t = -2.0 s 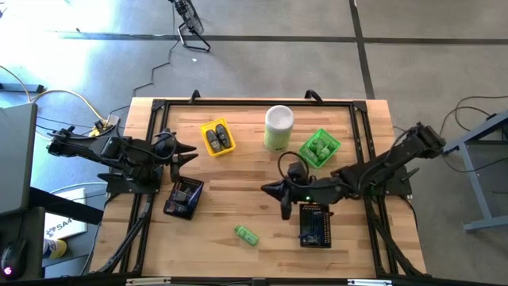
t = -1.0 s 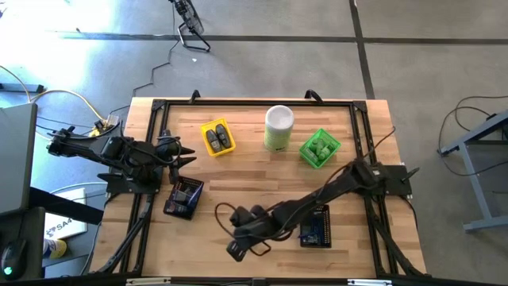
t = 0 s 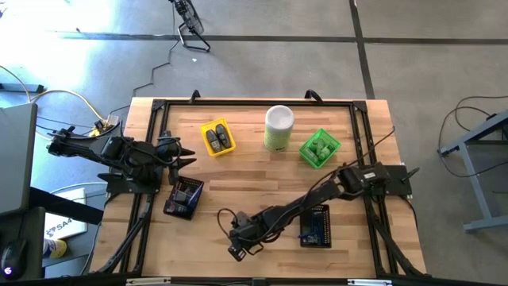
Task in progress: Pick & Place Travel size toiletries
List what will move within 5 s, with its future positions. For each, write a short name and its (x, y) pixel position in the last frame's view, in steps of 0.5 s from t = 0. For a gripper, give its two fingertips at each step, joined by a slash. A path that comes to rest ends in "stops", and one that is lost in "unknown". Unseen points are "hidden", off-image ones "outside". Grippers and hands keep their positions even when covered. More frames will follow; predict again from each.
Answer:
robot's right gripper: (243, 242)/(243, 242) (245, 235)/(245, 235) (253, 221)/(253, 221) (262, 214)/(262, 214) (263, 212)/(263, 212) (263, 218)/(263, 217) (265, 219)/(268, 216) (260, 206)/(273, 193) (258, 212)/(271, 200) (264, 217)/(275, 206) (266, 214)/(274, 206)

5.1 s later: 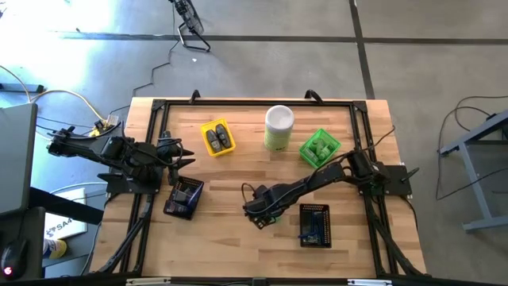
small green toiletry bottle: (271, 215) (271, 215) hidden hidden hidden hidden hidden hidden hidden (316, 150) hidden
robot's right gripper: (266, 214)/(274, 206) (267, 213)/(273, 207) (265, 211)/(272, 205) (273, 189)/(280, 184) (299, 164)/(307, 160) (309, 157)/(316, 152) (309, 158)/(316, 154) (312, 148)/(319, 145) (317, 146)/(325, 143) (314, 147)/(328, 142) (313, 152)/(319, 150)

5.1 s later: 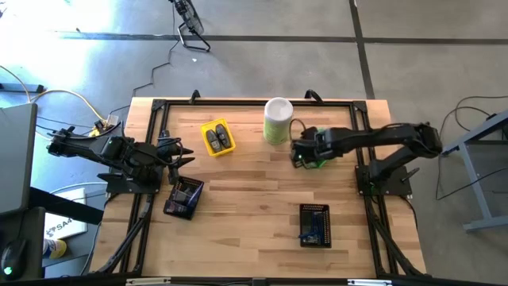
robot's left gripper: (194, 152)/(196, 158) (195, 152)/(196, 158) (200, 159)/(200, 159) (200, 163)/(200, 163) stops
robot's right gripper: (308, 153)/(312, 151) (273, 161)/(273, 161) (260, 173)/(260, 173) (255, 175)/(255, 175) (258, 171)/(258, 171) (259, 195)/(259, 195) (270, 177)/(270, 177) (307, 171)/(307, 171) (324, 162)/(324, 162) (329, 149)/(329, 149) (328, 150)/(328, 150)

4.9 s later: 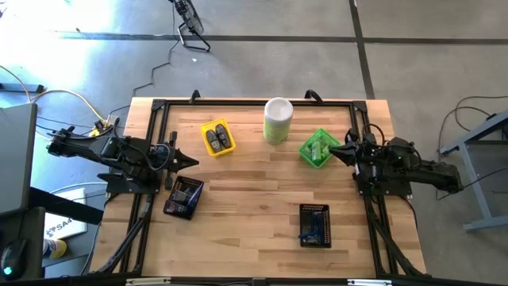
robot's left gripper: (200, 163)/(200, 163) (200, 163)/(200, 163) (189, 159)/(189, 159) (177, 155)/(177, 155) (173, 156)/(173, 156) (195, 174)/(195, 174) (197, 183)/(197, 183) stops
robot's right gripper: (329, 150)/(329, 150) (323, 154)/(323, 154) (318, 159)/(318, 159) stops

